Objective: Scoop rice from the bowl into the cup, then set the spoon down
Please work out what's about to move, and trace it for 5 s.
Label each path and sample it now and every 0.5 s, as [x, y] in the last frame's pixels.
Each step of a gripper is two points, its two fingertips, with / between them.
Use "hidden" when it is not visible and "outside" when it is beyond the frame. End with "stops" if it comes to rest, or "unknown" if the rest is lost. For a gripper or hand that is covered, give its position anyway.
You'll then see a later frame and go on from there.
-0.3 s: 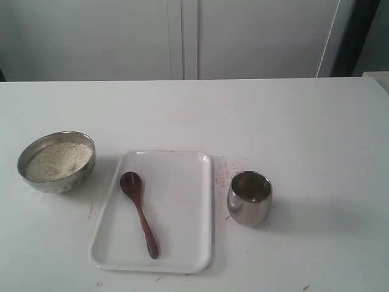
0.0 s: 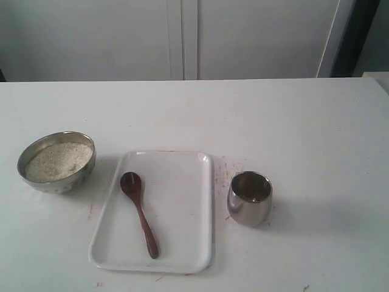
robot's right gripper: outside outside [351, 240]/[351, 240] [335, 258]/[335, 258] [335, 258]/[335, 258] [335, 257]/[335, 257] [369, 218]/[369, 218] outside outside stops

